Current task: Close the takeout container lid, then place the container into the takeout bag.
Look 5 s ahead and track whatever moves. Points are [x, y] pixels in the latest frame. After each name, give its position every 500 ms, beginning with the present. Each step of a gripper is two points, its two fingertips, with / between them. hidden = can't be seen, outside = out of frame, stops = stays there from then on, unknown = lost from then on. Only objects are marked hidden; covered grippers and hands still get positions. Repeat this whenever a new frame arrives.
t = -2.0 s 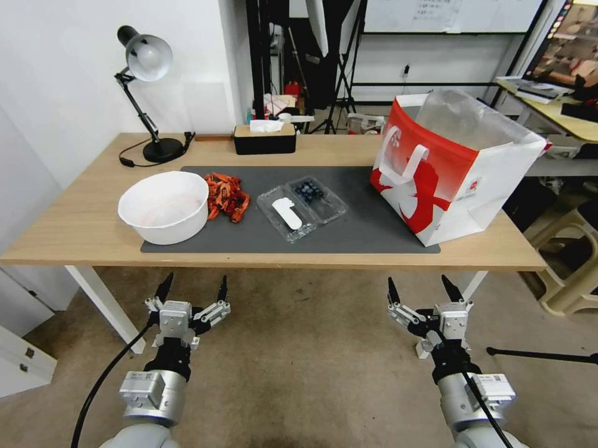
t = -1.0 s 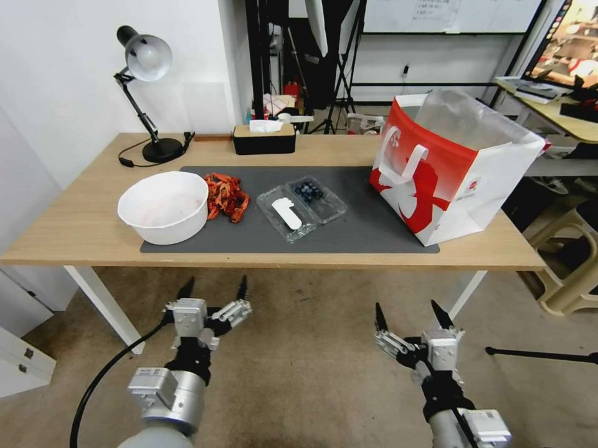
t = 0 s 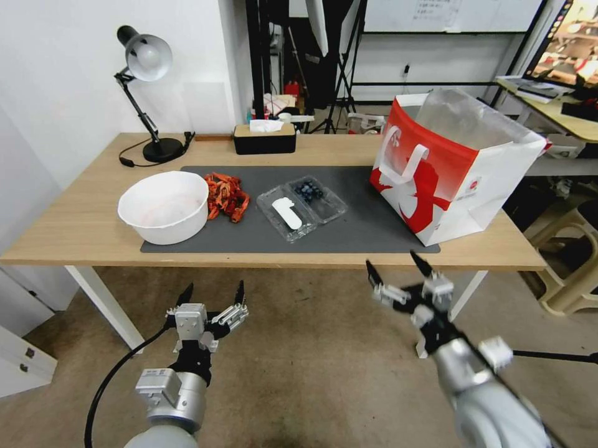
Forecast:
robot's right gripper: [411, 250]/[368, 260] [383, 202]/[347, 208] [368, 198]/[334, 205] [362, 186]/[329, 194] [360, 188]/[328, 196] [363, 191]/[331, 199] [364, 193]/[332, 200] [363, 195]/[332, 202] [366, 197]/[334, 204] [367, 200]/[335, 206] [367, 202]/[335, 209]

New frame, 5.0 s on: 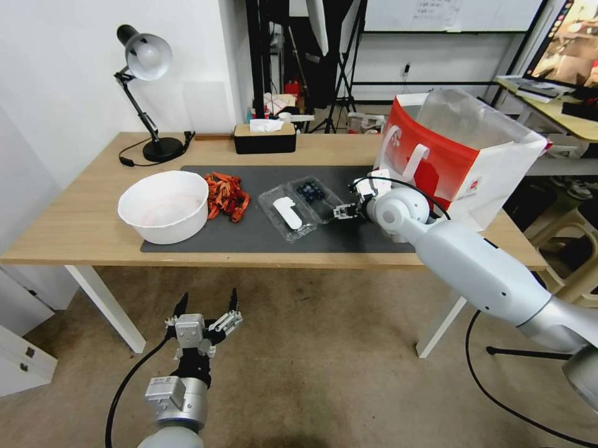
robot's left gripper: [190, 294]/[235, 290] [190, 294]/[236, 290] [191, 294]/[236, 290] [192, 294]/[238, 290] [193, 294]/[238, 290] [194, 294]/[239, 290] [193, 293]/[239, 289] [193, 288]/[238, 283] [196, 285]/[241, 281] [204, 286]/[247, 281] [282, 241]/[305, 215]
robot's right gripper: [367, 202]/[335, 209] [367, 205]/[334, 211] [366, 208]/[333, 215] [365, 209]/[332, 216] [364, 211]/[331, 218] [360, 216]/[327, 222] [370, 200]/[335, 208] [402, 190]/[358, 197] [439, 236]/[389, 238] [447, 279]/[396, 276] [427, 283]/[379, 282]

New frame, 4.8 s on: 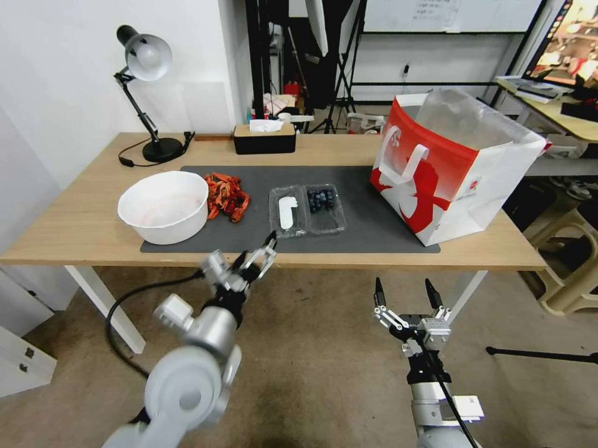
robot's left gripper: [242, 256]/[271, 238] [301, 235]/[325, 208] [302, 238]/[327, 212] [305, 238]/[329, 212] [304, 238]/[328, 212] [302, 239]/[324, 212] [301, 236]/[322, 209] [295, 231]/[314, 203] [296, 221]/[316, 194] [296, 224]/[319, 202] [291, 214]/[321, 199]
robot's right gripper: [425, 279]/[377, 279] [427, 286]/[379, 285] [423, 288]/[376, 286] [422, 287]/[375, 286] [421, 288]/[374, 287] [419, 292]/[372, 291] [416, 294]/[369, 294] [413, 295]/[366, 295] [411, 297]/[364, 298] stops

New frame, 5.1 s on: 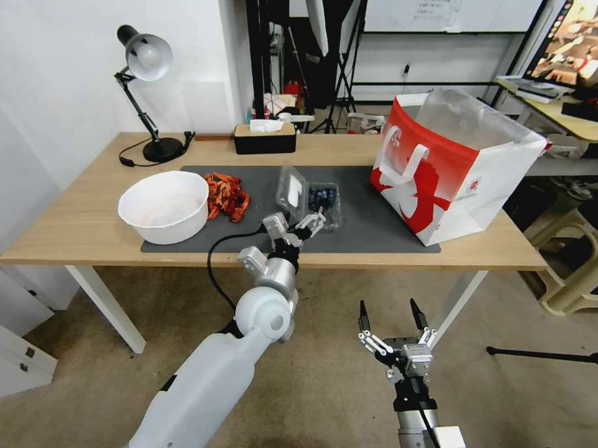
clear plastic blueberry container: [308, 201] [319, 200] [324, 199] [325, 200] stops
robot's left gripper: [292, 212]/[324, 200] [306, 199]/[342, 195] [331, 204]/[368, 203] [333, 207]/[364, 195] [340, 208]/[362, 195] [338, 214]/[344, 210] [335, 213]/[335, 213] stops
robot's right gripper: [411, 300]/[363, 302] [414, 301]/[365, 304] [415, 300]/[366, 303] [414, 302]/[365, 305] [415, 303]/[365, 307] [420, 289]/[371, 292] [428, 227]/[407, 209] [400, 201]/[386, 176] [368, 190]/[344, 171] [354, 201]/[326, 189] [348, 207]/[320, 195]

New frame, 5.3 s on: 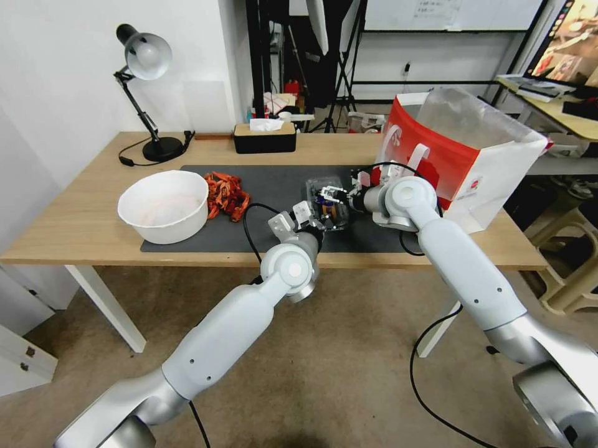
clear plastic blueberry container: [327, 203] [327, 203] [326, 203] [326, 205] [326, 207] [332, 208] [336, 209] [328, 178] [360, 95] [443, 29] [469, 75]
robot's left gripper: [332, 214]/[332, 214] [332, 213]/[332, 213] [332, 212]/[332, 212] [330, 212]/[330, 212] [308, 203]/[308, 203] [229, 223]/[243, 223] [195, 259]/[235, 261] [194, 271]/[237, 272] [193, 275]/[236, 274] [195, 280]/[238, 279] [199, 284]/[242, 282]
robot's right gripper: [344, 205]/[317, 193] [342, 205]/[315, 192] [337, 206]/[316, 196] [330, 206]/[325, 203] [331, 205]/[327, 203] [333, 203]/[330, 201] [342, 205]/[339, 203] [339, 193]/[336, 191] [326, 150]/[323, 149] [432, 4]/[426, 4] [499, 47]/[483, 46]

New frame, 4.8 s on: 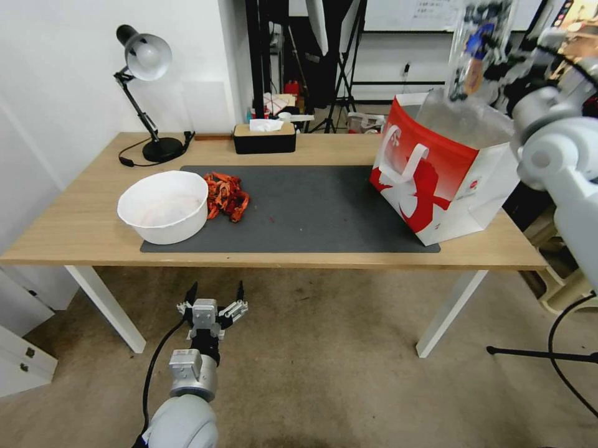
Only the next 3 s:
clear plastic blueberry container: [479, 45] [458, 105] hidden hidden hidden hidden hidden
robot's right gripper: [507, 11]/[499, 11] [486, 78]/[456, 75] [478, 79]/[435, 74] [436, 100]/[392, 107] [442, 165]/[395, 173] [466, 272]/[417, 273] [456, 282]/[410, 282]

